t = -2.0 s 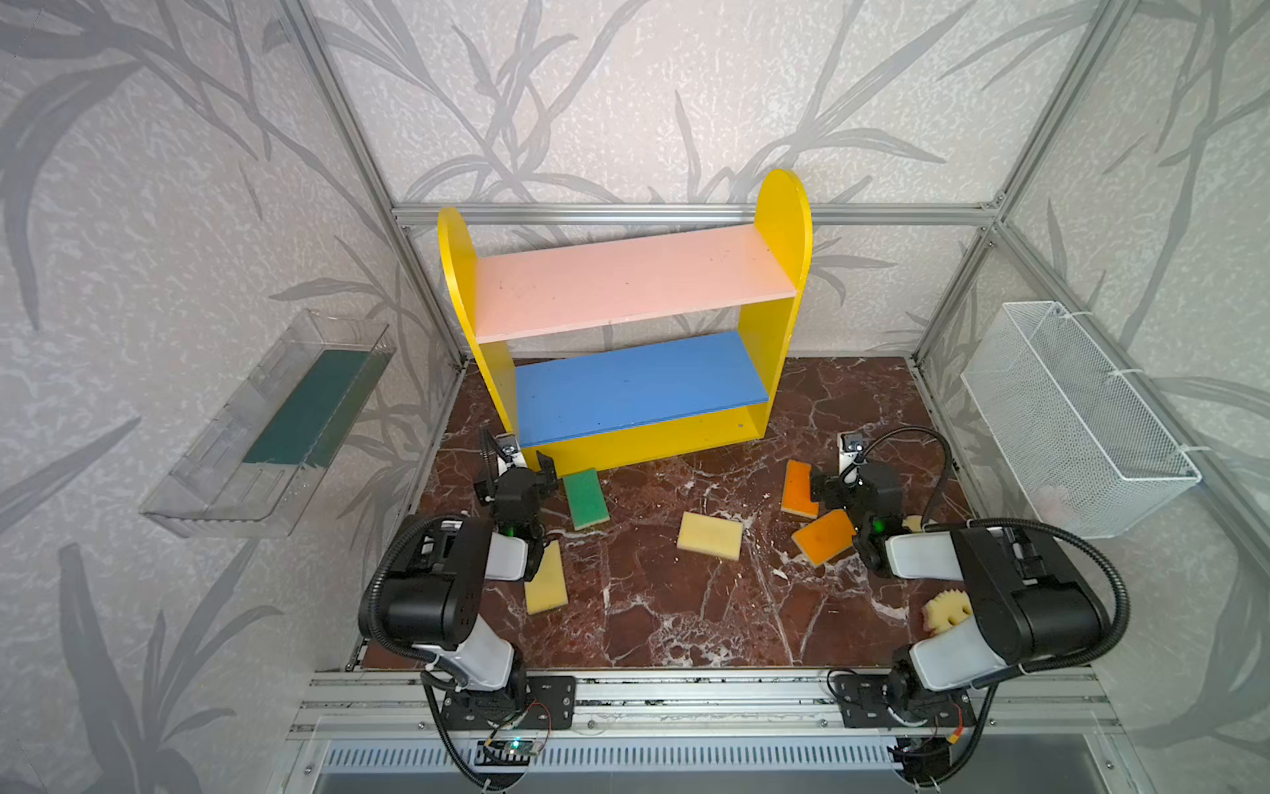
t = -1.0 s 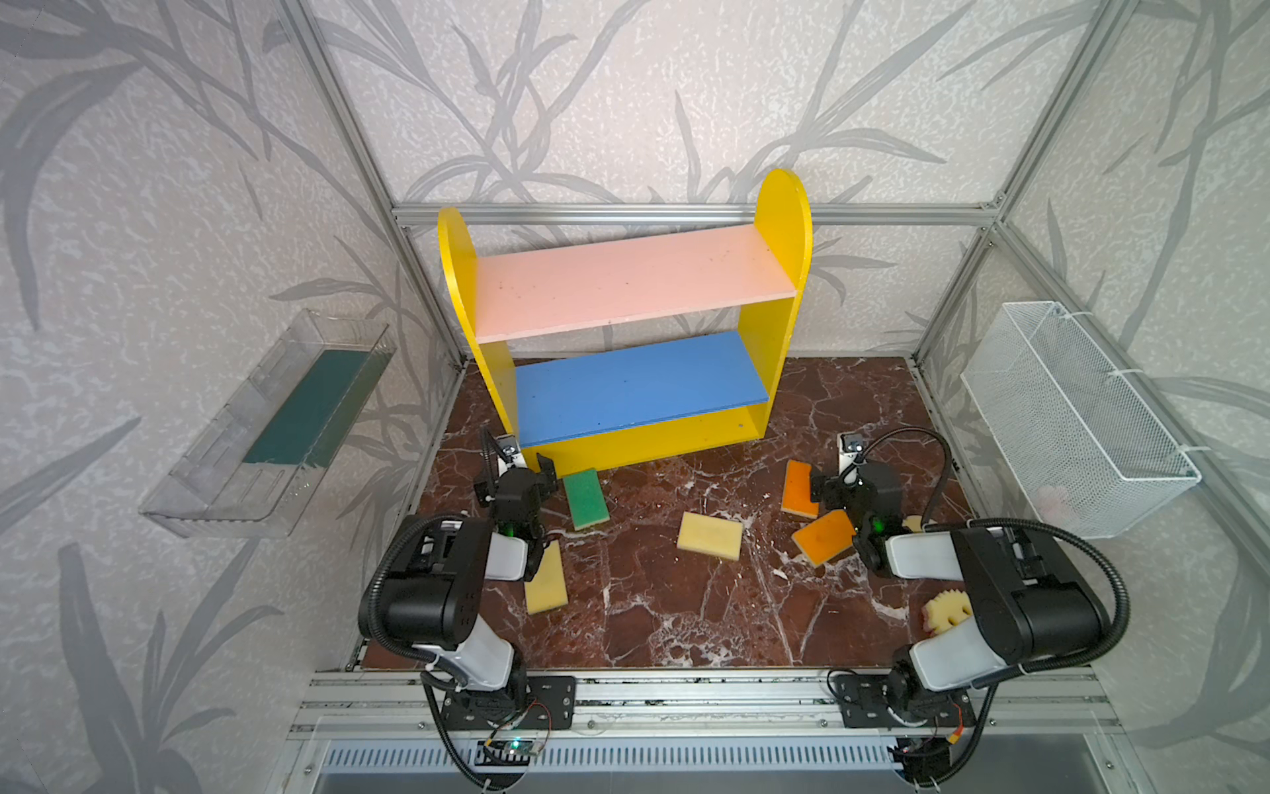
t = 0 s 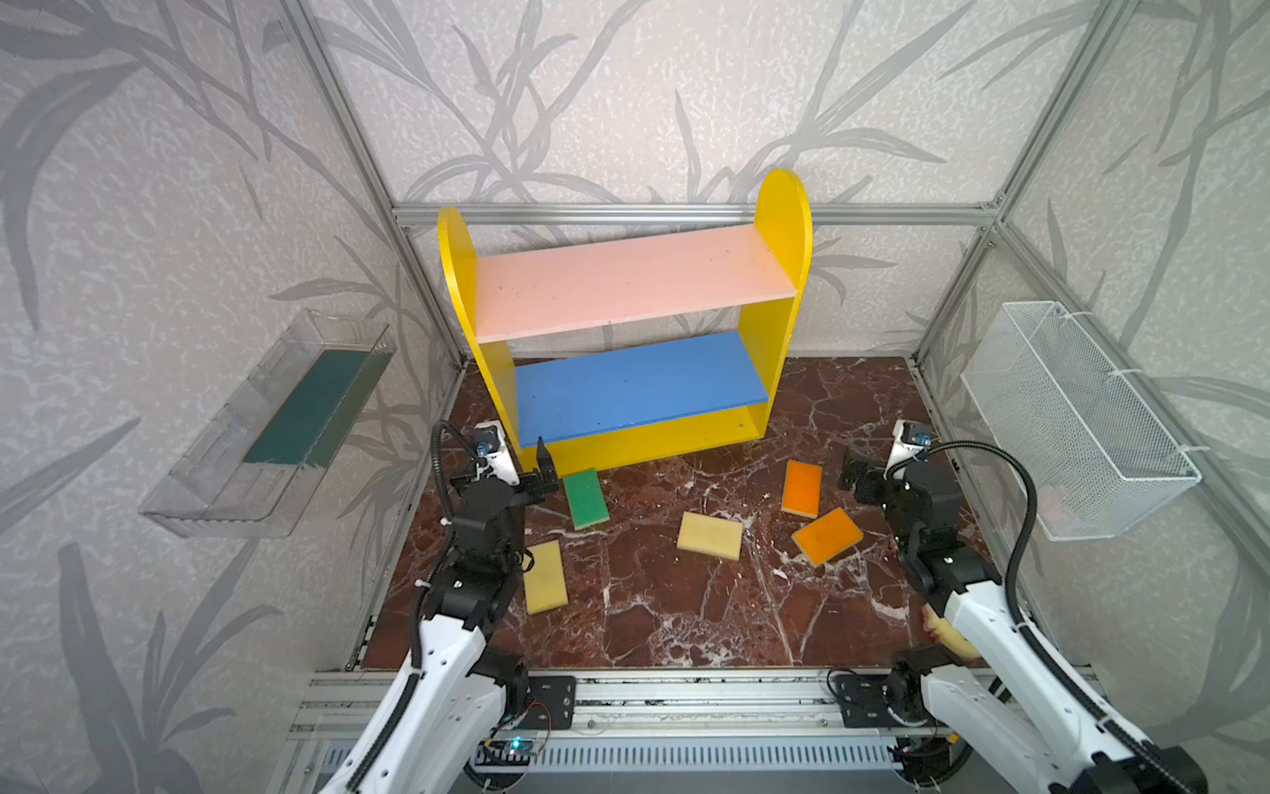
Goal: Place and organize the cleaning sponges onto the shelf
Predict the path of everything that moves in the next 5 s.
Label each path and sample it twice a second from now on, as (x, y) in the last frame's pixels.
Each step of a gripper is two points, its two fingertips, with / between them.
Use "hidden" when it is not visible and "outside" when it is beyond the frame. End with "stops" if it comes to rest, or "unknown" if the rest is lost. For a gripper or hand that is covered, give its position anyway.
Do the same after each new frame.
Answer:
yellow sponge: (710, 536) (710, 536) (710, 536) (710, 536) (710, 536) (712, 534) (740, 490) (750, 431) (746, 390) (736, 371) (736, 373)
robot's left gripper: (481, 451)/(540, 441) (564, 500)/(616, 506) (619, 514)/(660, 520) (625, 508)/(666, 508) (622, 512)/(661, 511) (613, 512)/(651, 509) (596, 524)/(636, 518) (598, 526)/(636, 520) (600, 531)/(638, 524) stops
robot's right gripper: (847, 449)/(901, 457) (790, 509)/(830, 501) (755, 542)/(781, 538) (729, 542)/(750, 544) (730, 543)/(741, 545) (737, 540)/(738, 541) (764, 508)/(765, 509) (768, 454)/(769, 455) (756, 410)/(756, 411) (746, 392)/(747, 393) (750, 397)/(750, 398)

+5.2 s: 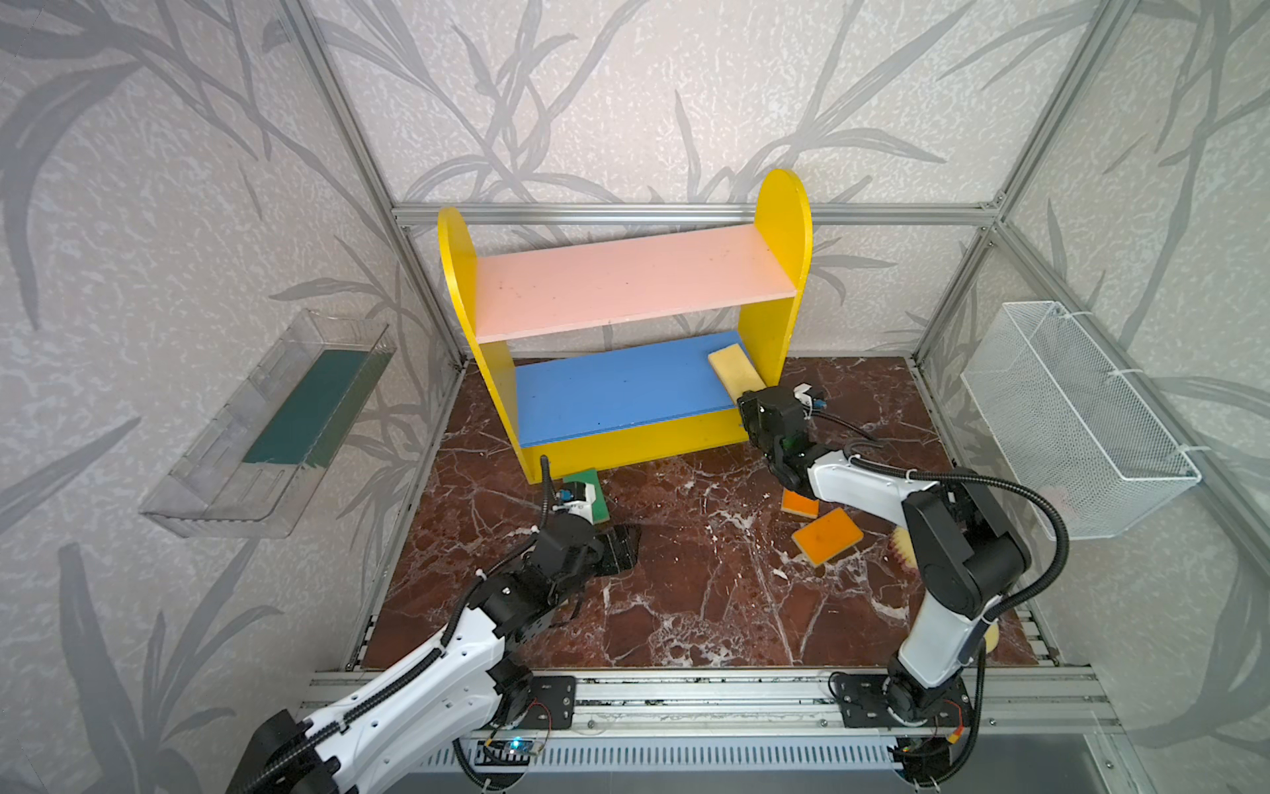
orange and yellow sponge: (802, 488) (802, 488) (802, 488) (802, 488) (802, 488) (802, 488) (802, 488) (800, 484) (787, 481) (763, 466) (750, 458)
robot's left gripper: (604, 535)/(641, 530) (604, 535)/(641, 530) (607, 532)/(649, 532) (663, 532)/(700, 540) (733, 505)/(771, 515) (716, 516)/(754, 524) (702, 520)/(740, 527) (706, 514)/(742, 522) (725, 512)/(758, 522) (734, 500)/(760, 508) (732, 485)/(750, 490)
robot's right gripper: (748, 391)/(749, 395) (745, 378)/(748, 395) (752, 395)/(759, 420) (816, 441)/(827, 464) (823, 477)/(839, 499) (820, 481)/(831, 492) (805, 484)/(818, 493) (807, 483)/(809, 485) (797, 487)/(798, 488) (773, 463)/(773, 464) (759, 456)/(759, 457)

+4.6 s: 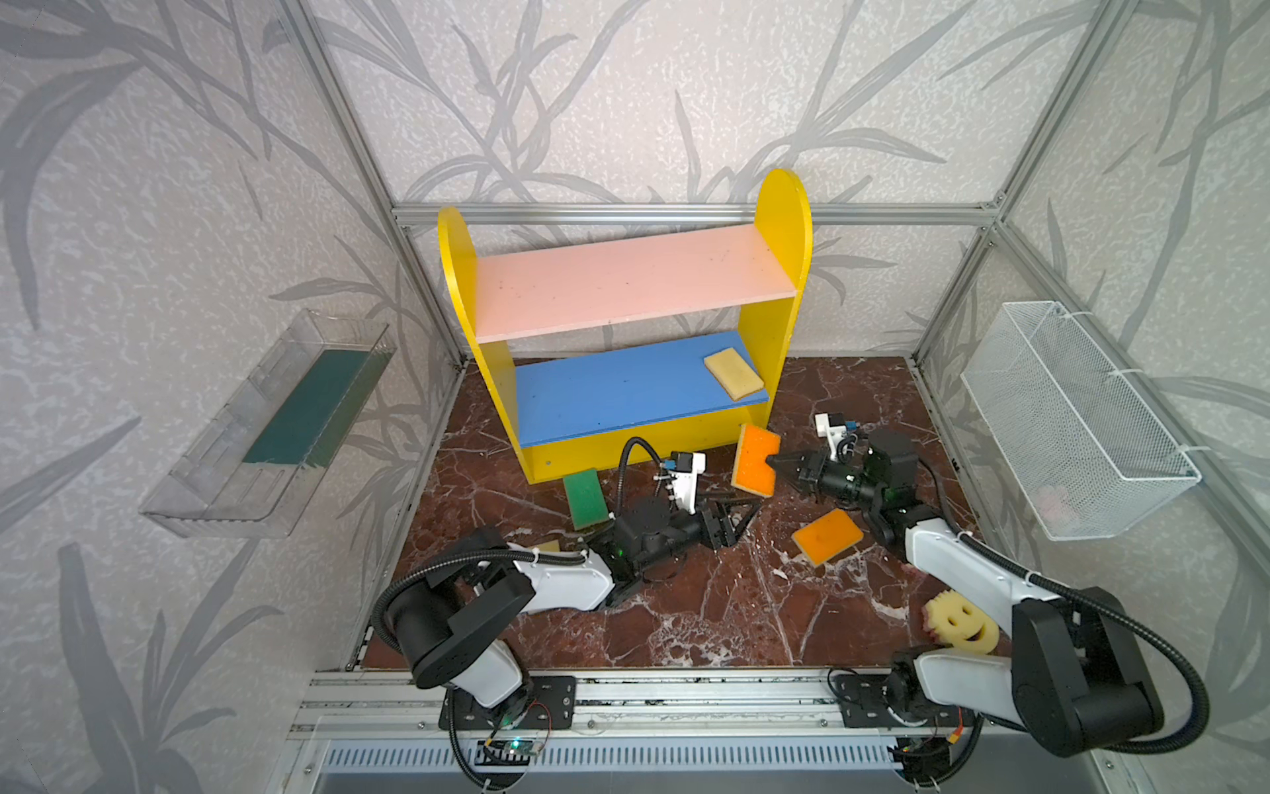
orange and yellow sponge: (756, 461) (748, 457) (729, 461) (708, 472) (701, 497) (712, 514) stops
robot's left gripper: (735, 497)/(760, 505) (732, 483)/(746, 486) (734, 483)/(738, 484) (700, 500)/(707, 501) (690, 524)/(704, 532) (719, 531)/(753, 553) (674, 519)/(677, 520) (677, 525)/(678, 525) (698, 533)/(699, 533) (692, 534)/(702, 535) (651, 527)/(695, 530)
robot's right gripper: (767, 460)/(768, 460) (758, 457)/(758, 458) (752, 453)/(756, 465) (771, 454)/(777, 470) (783, 477)/(793, 495) (791, 490)/(804, 507) (767, 521)/(768, 521) (737, 519)/(738, 520) (722, 501)/(723, 502) (733, 484)/(747, 491) (751, 528)/(768, 541)

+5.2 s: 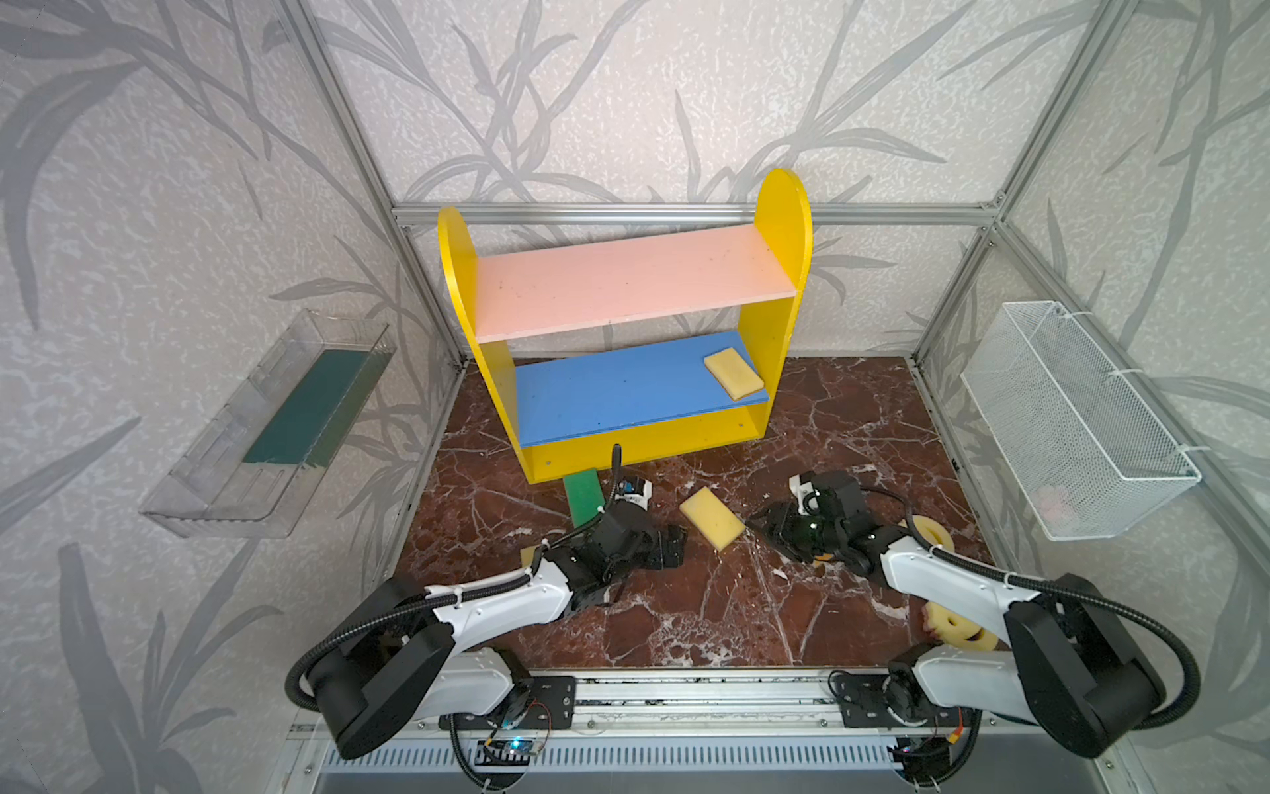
orange and yellow sponge: (712, 518) (708, 517) (709, 512) (713, 505) (723, 492) (714, 453) (695, 391) stops
robot's left gripper: (642, 531)/(686, 534) (628, 537)/(671, 538) (624, 538)/(668, 537) (617, 534)/(661, 532) (606, 534)/(649, 530) (601, 542)/(643, 537) stops
robot's right gripper: (746, 523)/(762, 537) (730, 522)/(740, 533) (727, 527)/(731, 531) (732, 524)/(733, 525) (755, 512)/(756, 513) (740, 466)/(741, 466) (718, 406)/(719, 407) (715, 405)/(716, 406) (713, 406)/(713, 407) (717, 398)/(718, 400) (715, 388)/(722, 402)

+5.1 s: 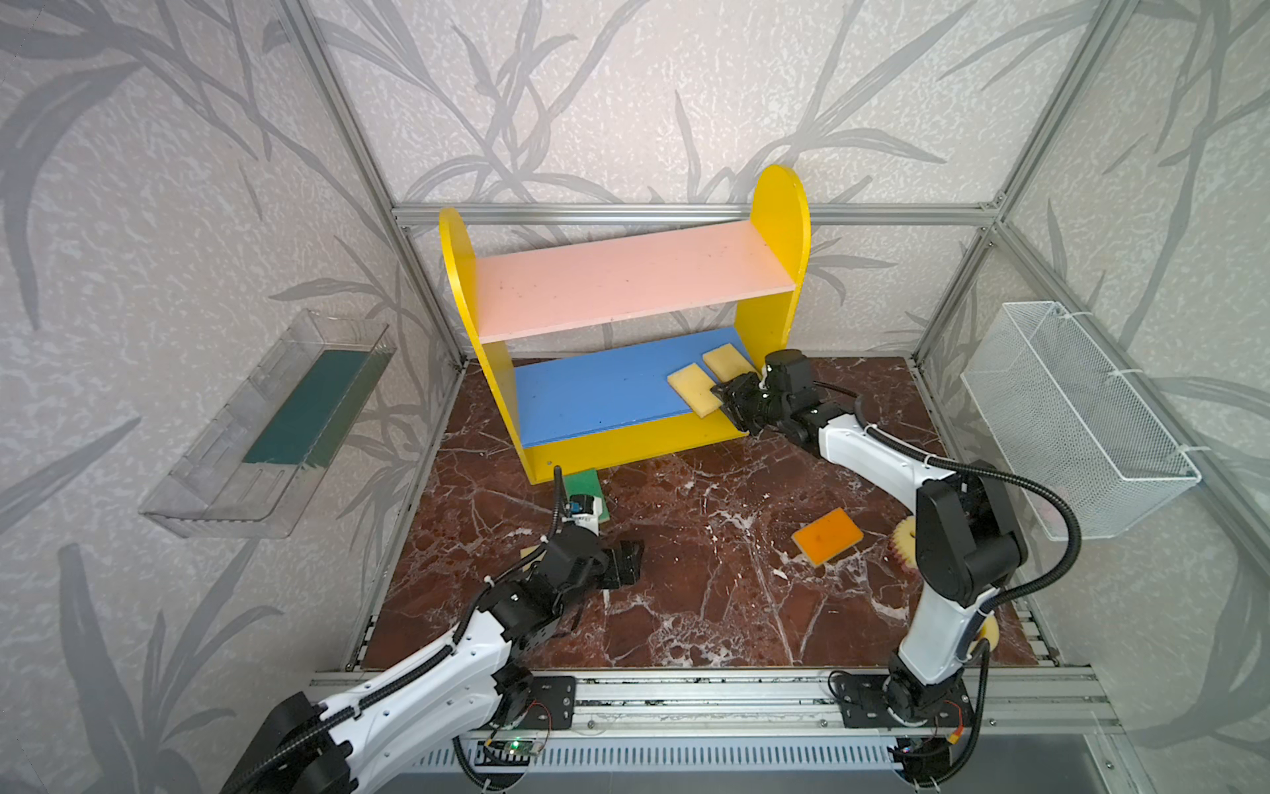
robot's left gripper: (600, 545)/(642, 544) (608, 529)/(650, 528) (618, 521)/(659, 519) (620, 517)/(662, 515) (621, 516)/(663, 513) (632, 484)/(665, 482) (654, 439)/(685, 436) (649, 408)/(675, 397) (650, 401)/(669, 384) (659, 395)/(675, 377) (670, 384)/(686, 366)
robot's right gripper: (714, 386)/(723, 403) (713, 386)/(724, 407) (710, 383)/(721, 403) (709, 381)/(720, 400) (702, 377)/(713, 395) (718, 386)/(733, 400) (765, 447)/(782, 456) (781, 483)/(800, 487) stops

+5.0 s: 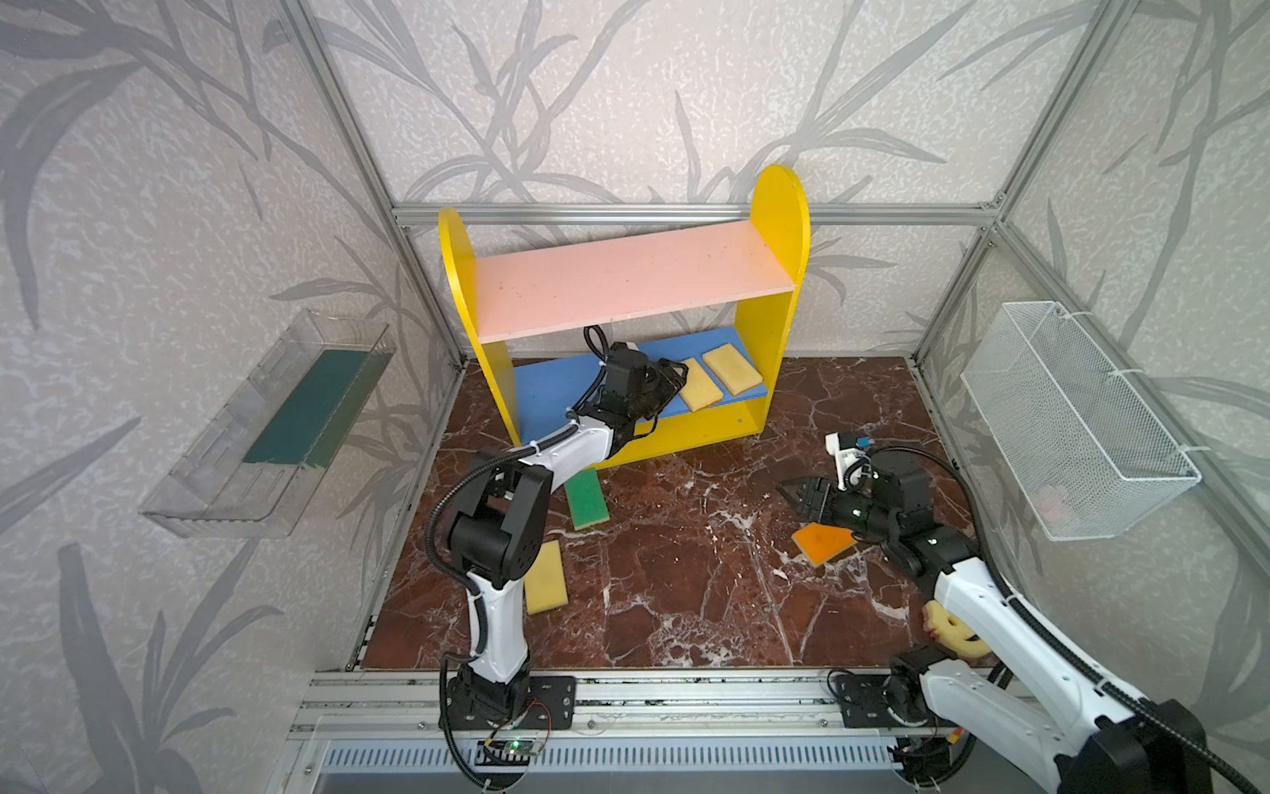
orange and yellow sponge: (828, 536) (828, 536) (828, 536) (828, 536) (828, 536) (828, 536) (822, 532) (816, 528) (796, 502) (764, 476) (750, 474)
robot's left gripper: (670, 384)/(686, 366) (676, 382)/(691, 365) (685, 376)/(700, 358) (678, 377)/(695, 355) (663, 405)/(684, 384) (682, 479)/(713, 471) (668, 506)/(700, 501) (678, 512)/(710, 508) (715, 513)/(738, 507) (733, 496)/(749, 490) (741, 488)/(743, 487)
robot's right gripper: (778, 486)/(797, 490) (778, 487)/(796, 492) (777, 488)/(796, 493) (784, 492)/(805, 498) (802, 522)/(825, 534) (827, 556)/(850, 575) (827, 546)/(841, 559) (823, 537)/(825, 539) (804, 511)/(806, 512) (773, 485)/(775, 486) (758, 482)/(762, 485)

